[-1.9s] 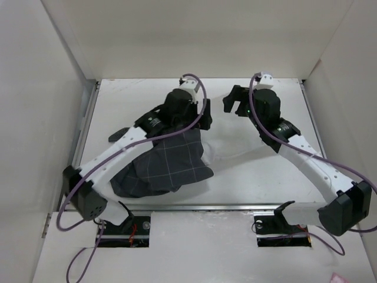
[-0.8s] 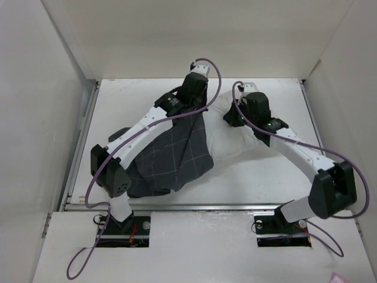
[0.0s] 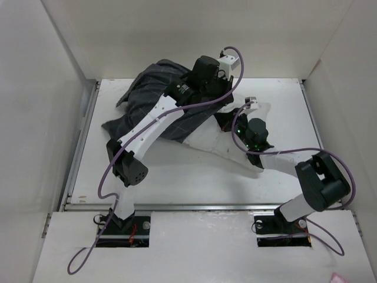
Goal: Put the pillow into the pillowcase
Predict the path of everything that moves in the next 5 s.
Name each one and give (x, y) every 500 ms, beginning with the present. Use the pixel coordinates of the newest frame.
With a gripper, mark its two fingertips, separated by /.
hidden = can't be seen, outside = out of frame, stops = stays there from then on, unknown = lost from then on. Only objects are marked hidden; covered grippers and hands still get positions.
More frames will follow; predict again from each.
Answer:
white pillow: (210, 121) (209, 128) (211, 128) (216, 129) (220, 134) (223, 138) (224, 140) (222, 139) (218, 137) (219, 138) (208, 133)
dark grey checked pillowcase: (162, 103) (163, 128) (160, 129) (160, 130) (168, 120) (176, 109) (181, 101) (180, 100) (183, 93) (183, 93) (174, 92)
robot's left gripper: (233, 100)/(234, 100) (220, 114)/(221, 115) (199, 104)/(220, 107) (174, 131)/(196, 131) (177, 135)/(198, 134) (174, 115)/(195, 115) (142, 134)/(163, 127) (146, 146)/(166, 140) (157, 143)/(176, 138) (162, 124)/(167, 122) (179, 110)/(180, 110)
robot's right gripper: (214, 113)/(214, 113) (212, 119)/(213, 119) (212, 112)/(228, 112) (208, 80)/(227, 76) (211, 108)/(227, 106) (227, 112)/(246, 110) (192, 139)/(208, 125) (199, 134)/(199, 134) (198, 119)/(198, 119) (199, 120)/(199, 120) (196, 99)/(196, 99)

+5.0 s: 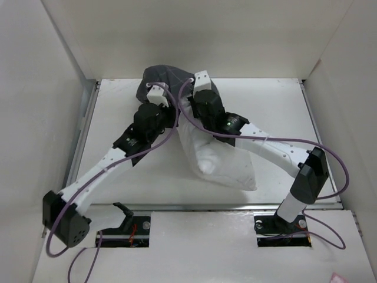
white pillow: (208, 133) (200, 121) (203, 115) (209, 117) (210, 131) (207, 152) (210, 145) (210, 145) (210, 144) (208, 134) (200, 114)
dark grey checked pillowcase: (174, 92) (139, 110) (151, 99) (167, 95) (159, 114) (164, 127) (158, 126) (157, 126) (157, 124) (161, 110) (171, 79)
robot's left gripper: (179, 110)/(180, 110) (189, 119)/(191, 119) (210, 107)/(211, 108) (209, 120)/(210, 121) (188, 148)/(205, 151) (175, 108)/(196, 116) (194, 82)/(216, 88) (187, 98)/(202, 106) (190, 100)/(192, 100) (207, 84)/(209, 85) (231, 92)/(232, 92)
robot's right gripper: (196, 99)/(196, 99) (199, 93)/(199, 93) (212, 85)/(212, 85) (218, 84)/(218, 84) (188, 117)/(207, 116) (199, 122)/(220, 117) (223, 110)/(242, 108) (220, 116)/(238, 111) (214, 125)/(216, 124) (216, 111)/(216, 111) (212, 105)/(212, 105)

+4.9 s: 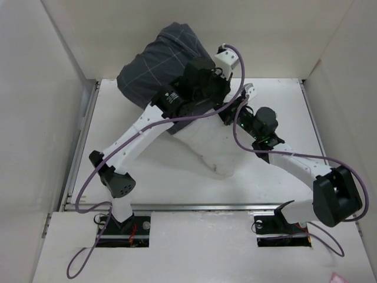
white pillow: (199, 112) (211, 134) (221, 148) (223, 153) (225, 151) (228, 140) (224, 135) (214, 133) (217, 139) (223, 146) (226, 150)
dark grey checked pillowcase: (171, 77) (174, 104) (184, 113) (185, 117) (186, 115) (189, 108) (191, 97) (194, 86) (198, 89) (202, 94) (206, 99)
robot's left gripper: (230, 89)/(231, 90) (231, 105)/(233, 105) (226, 108)/(227, 109) (222, 117)/(223, 117) (213, 109)/(214, 109) (221, 97)/(222, 97) (235, 101)/(236, 101) (242, 109)/(244, 110) (236, 115)/(239, 118) (227, 124)/(242, 141) (192, 109)/(214, 120)
robot's right gripper: (213, 104)/(213, 104) (212, 116)/(212, 116) (214, 119)/(219, 114) (233, 124)/(251, 120) (217, 131)/(226, 126) (216, 114)/(216, 114) (219, 102)/(219, 102) (221, 99)/(221, 99) (221, 106)/(221, 106) (228, 107)/(238, 114) (236, 110)/(253, 118)

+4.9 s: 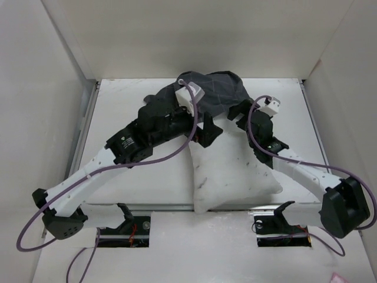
white pillow: (227, 150) (225, 150) (224, 150) (224, 149) (223, 146) (223, 146) (219, 140) (218, 118) (210, 114) (201, 112) (195, 130)
dark grey checked pillowcase: (205, 98) (207, 100) (209, 101) (209, 101) (209, 101) (209, 101) (205, 97) (169, 84) (157, 100) (147, 117) (146, 137)
robot's left gripper: (202, 114)/(222, 129) (165, 116)/(187, 116) (159, 132)/(178, 129) (162, 134)/(180, 132) (171, 138)/(186, 137) (179, 132)/(183, 132) (190, 124)/(191, 124) (194, 106)/(195, 107) (207, 115)/(208, 116) (206, 125)/(207, 125) (205, 134)/(218, 140)
robot's right gripper: (232, 106)/(247, 115) (229, 132)/(249, 131) (200, 139)/(219, 131) (207, 136)/(207, 136) (212, 131)/(212, 131) (212, 132)/(212, 132) (213, 118)/(213, 118) (227, 81)/(227, 81) (218, 73)/(218, 73) (204, 78)/(204, 78) (201, 112)/(205, 112)

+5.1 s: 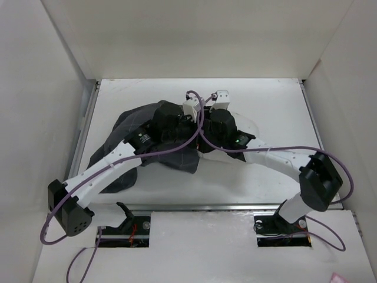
white pillow: (194, 137) (198, 155) (199, 158) (199, 158) (199, 154) (197, 142) (194, 128) (190, 120) (199, 136) (204, 134) (204, 134)
dark grey checked pillowcase: (145, 143) (147, 155) (147, 157) (147, 157) (147, 155) (149, 145) (153, 129) (154, 119) (154, 142) stops
robot's left gripper: (204, 136)/(220, 145) (185, 107)/(207, 115) (188, 127)/(207, 131) (182, 128)/(192, 130) (188, 120)/(189, 120) (201, 100)/(202, 101) (228, 88)/(230, 89) (232, 95)/(233, 96) (215, 98)/(216, 98) (208, 97)/(222, 102) (201, 112)/(224, 120)
robot's right gripper: (196, 114)/(209, 113) (204, 119)/(225, 117) (222, 118)/(241, 120) (221, 120)/(240, 122) (209, 125)/(224, 123) (210, 115)/(210, 115) (215, 102)/(215, 102) (201, 106)/(201, 106) (209, 113)/(220, 112) (235, 115)/(253, 119) (236, 124)/(255, 128)

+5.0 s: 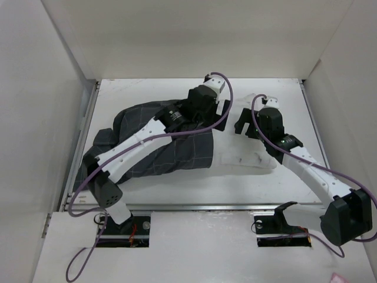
white pillow: (204, 134) (204, 133) (203, 130) (204, 122) (206, 128) (206, 130) (206, 130) (206, 130) (206, 130) (192, 123) (180, 111)
dark grey checked pillowcase: (153, 140) (153, 139) (152, 136) (157, 114) (162, 101) (163, 98) (163, 98) (163, 98) (163, 98) (146, 100) (130, 106)
robot's left gripper: (201, 112)/(224, 120) (206, 133)/(208, 133) (211, 121)/(212, 121) (229, 87)/(230, 88) (208, 119)/(210, 120) (172, 121)/(197, 122) (159, 146)/(181, 144) (162, 148)/(183, 146) (166, 138)/(167, 138) (165, 130)/(166, 130) (184, 110)/(186, 110)
robot's right gripper: (236, 124)/(255, 128) (231, 125)/(243, 126) (236, 121)/(236, 121) (234, 123)/(234, 123) (215, 125)/(225, 122) (204, 131)/(219, 118) (192, 141)/(205, 127) (195, 137)/(210, 123) (194, 142)/(208, 127) (184, 124)/(184, 124) (191, 87)/(191, 87)

